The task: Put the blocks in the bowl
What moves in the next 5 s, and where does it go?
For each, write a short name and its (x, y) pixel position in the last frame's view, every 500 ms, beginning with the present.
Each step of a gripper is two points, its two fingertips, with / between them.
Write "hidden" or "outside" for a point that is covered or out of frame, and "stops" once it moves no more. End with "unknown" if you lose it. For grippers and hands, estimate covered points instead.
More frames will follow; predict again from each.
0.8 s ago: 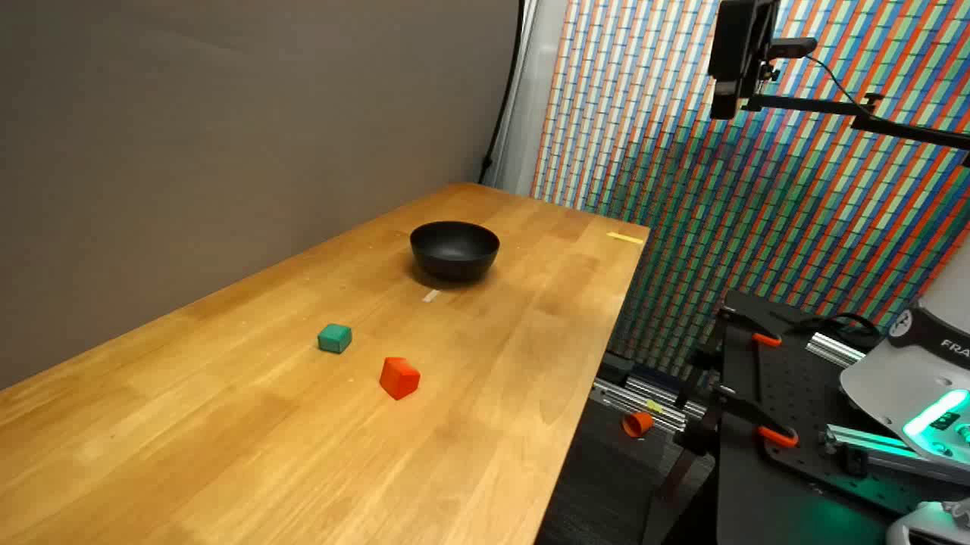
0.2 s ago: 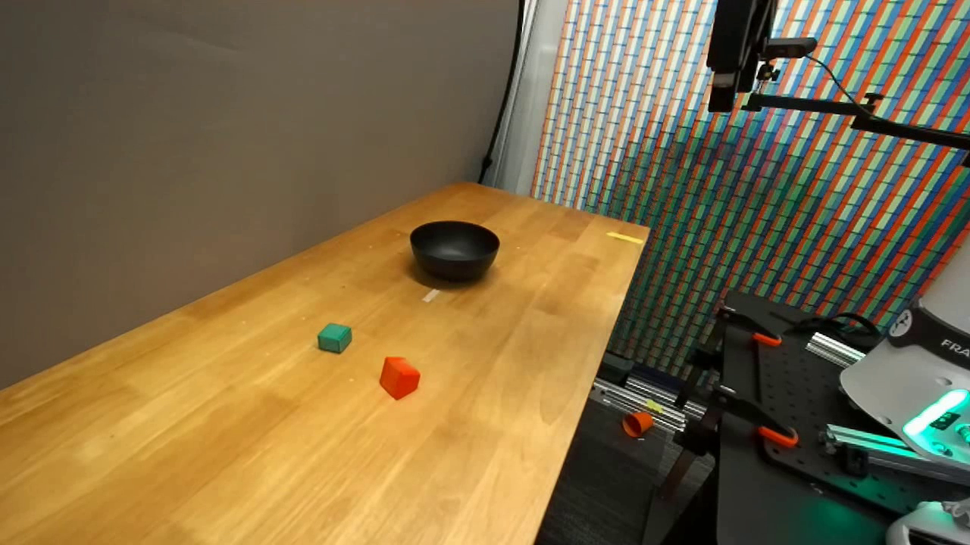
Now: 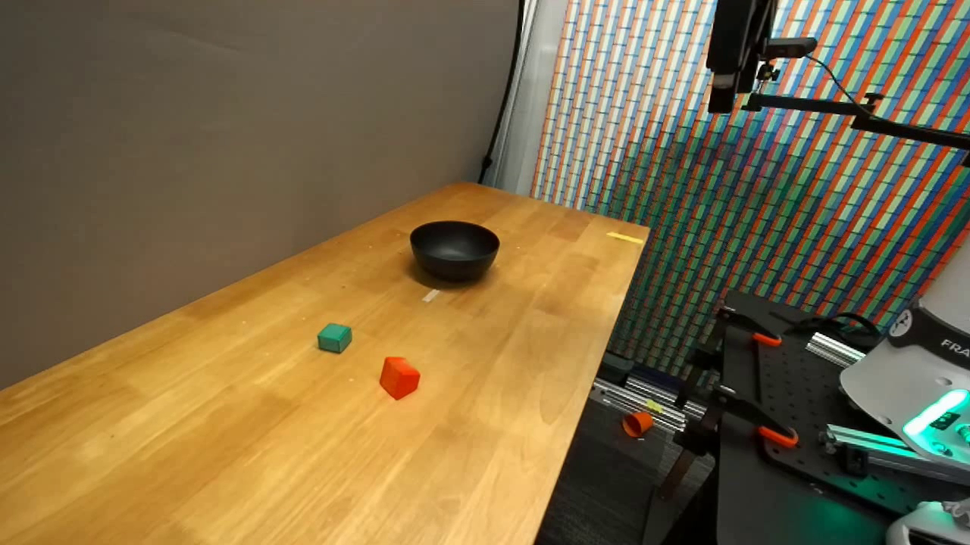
red block: (399, 377) (399, 377) (399, 377) (399, 377) (399, 377) (399, 377) (401, 370) (420, 296) (440, 256) (452, 255) (456, 256)
gripper: (738, 91)/(719, 111) (644, 169)/(616, 191) (539, 250)/(505, 279) (448, 292)/(403, 322) (414, 327)/(363, 357) (415, 345)/(362, 376) (410, 362)/(381, 380) (421, 298)/(402, 309) (450, 206)/(433, 216) (461, 214)/(423, 235) (408, 262)/(357, 281)

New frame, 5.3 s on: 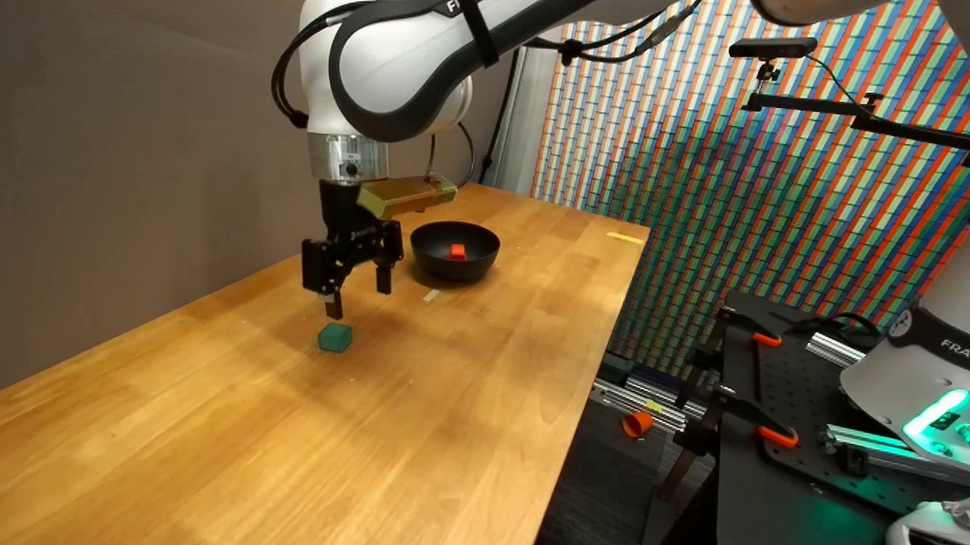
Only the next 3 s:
green block: (335, 338) (335, 338) (353, 309) (376, 274) (399, 238) (431, 252) (443, 259)
gripper: (383, 292)/(338, 316) (373, 317)/(345, 349) (351, 323)/(334, 359) (348, 312)/(343, 329) (399, 235)/(391, 249) (443, 202)/(427, 221) (464, 184)/(437, 208)

